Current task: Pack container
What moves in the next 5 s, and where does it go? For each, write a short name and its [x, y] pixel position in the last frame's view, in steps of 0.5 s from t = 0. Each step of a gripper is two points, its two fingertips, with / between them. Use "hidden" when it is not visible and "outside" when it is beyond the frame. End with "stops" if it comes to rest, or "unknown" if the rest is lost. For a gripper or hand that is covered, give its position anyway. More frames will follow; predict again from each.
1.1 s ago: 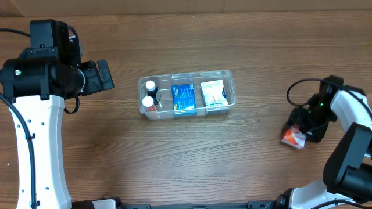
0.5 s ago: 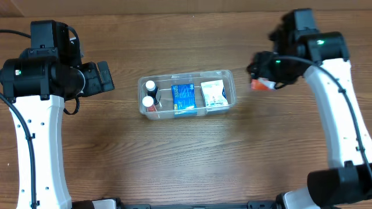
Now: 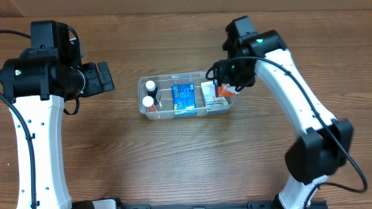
red and white medicine box: [228, 87] [223, 88] [220, 90] [218, 91] stops
robot's left gripper: [75, 92]/[110, 81] [75, 92]/[110, 81] [75, 92]/[109, 81] [75, 92]/[110, 81] [75, 90]/[109, 79] [77, 76]/[111, 67] [82, 87]/[117, 79] [86, 119]/[123, 116] [88, 136]/[123, 134] [89, 141]/[124, 139] [89, 141]/[124, 139]
robot's right gripper: [216, 85]/[235, 85] [214, 88]/[234, 87] [213, 90]/[232, 89] [206, 93]/[233, 91] [207, 83]/[234, 81] [245, 40]/[276, 43] [265, 64]/[295, 71] [282, 93]/[316, 98] [277, 129]/[309, 134] [277, 131]/[309, 137] [272, 132]/[303, 133]

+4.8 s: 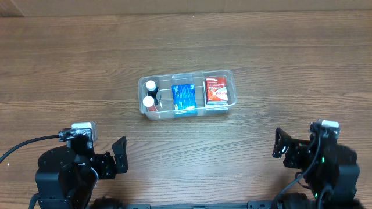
robot's left gripper: [89, 141]/[124, 139] [89, 141]/[124, 139] [89, 141]/[124, 139] [89, 141]/[124, 139] [89, 141]/[124, 139] [89, 141]/[124, 139] [90, 144]/[125, 142] [99, 124]/[132, 128] [101, 120]/[133, 124] stops
robot's right gripper: [277, 133]/[310, 136] [261, 126]/[292, 120] [254, 126]/[285, 116] [260, 123]/[291, 116] stops

